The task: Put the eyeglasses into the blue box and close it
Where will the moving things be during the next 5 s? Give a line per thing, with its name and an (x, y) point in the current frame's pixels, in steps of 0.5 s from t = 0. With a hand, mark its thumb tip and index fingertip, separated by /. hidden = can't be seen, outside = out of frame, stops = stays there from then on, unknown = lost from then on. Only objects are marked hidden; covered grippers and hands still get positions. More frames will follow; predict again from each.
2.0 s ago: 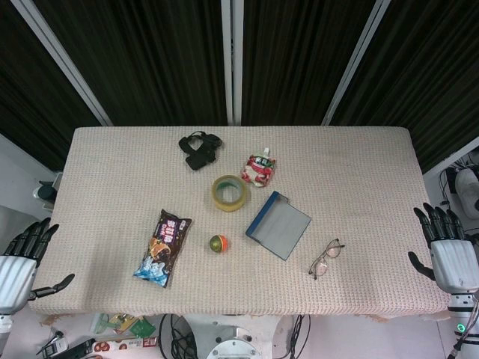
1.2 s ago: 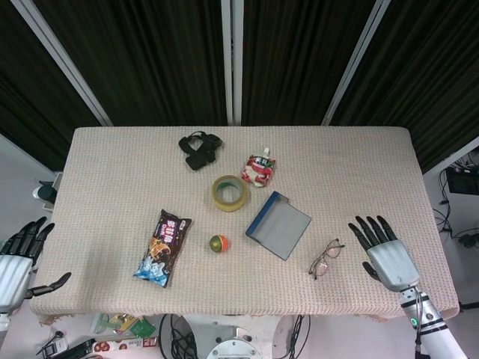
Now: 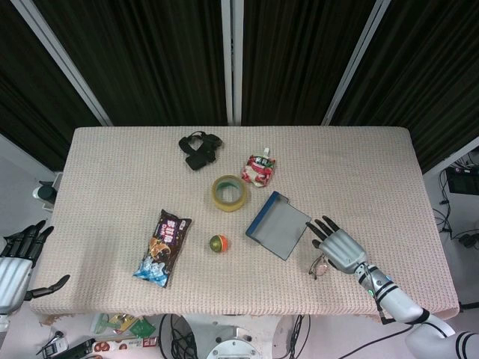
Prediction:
thin-framed eyeglasses: (326, 259) (326, 259) (326, 260) (302, 246) (283, 231) (273, 226) (267, 224) stops
left robot hand: (70, 275)/(53, 227) (69, 276)/(53, 227) (69, 276)/(53, 227) (69, 275)/(53, 227) (64, 276)/(48, 227) (62, 277)/(45, 228) (61, 277)/(44, 228) (62, 277)/(45, 229) (64, 277)/(47, 229) (61, 276)/(44, 227) (56, 275)/(39, 227)
right robot hand: (313, 241)/(306, 223) (314, 243)/(305, 224) (315, 244)/(306, 222) (297, 232)/(288, 210) (278, 216)/(270, 195) (269, 210)/(259, 189) (262, 208)/(254, 188) (267, 214)/(256, 193) (278, 227)/(256, 201) (264, 217)/(248, 198) (258, 216)/(240, 196)

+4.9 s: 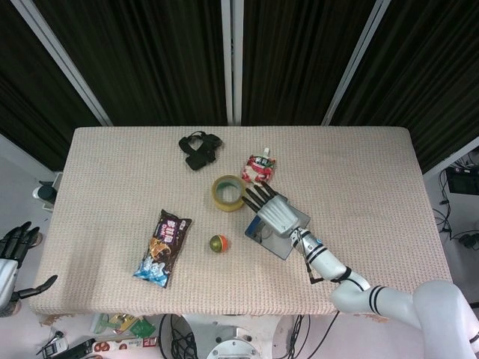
thin-framed eyeglasses: (268, 224) (266, 224) (264, 223) (264, 223) (264, 223) (263, 222) (259, 219) (266, 224) (281, 232) (279, 233) hidden
blue folding box: (277, 225) (276, 225) (275, 225) (275, 225) (275, 225) (273, 224) (269, 222) (271, 225) (285, 231) (282, 232) (274, 229)
right robot hand: (260, 216)/(242, 197) (253, 215)/(234, 195) (262, 218)/(244, 196) (301, 232)/(283, 214) (295, 235)/(276, 218) (288, 236)/(269, 219) (282, 233)/(269, 218) (275, 224)/(267, 203) (292, 227)/(283, 205) (285, 227)/(276, 204) (275, 223)/(264, 201)

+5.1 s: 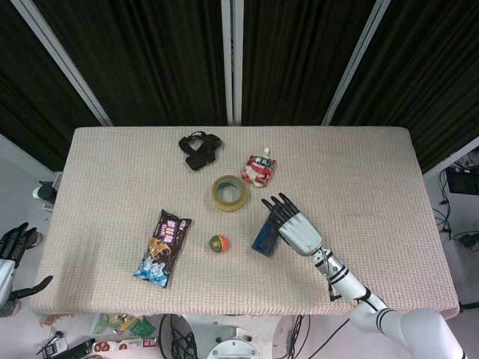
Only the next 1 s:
right robot hand: (273, 222)/(262, 200) (276, 226)/(259, 202) (344, 223)/(339, 188)

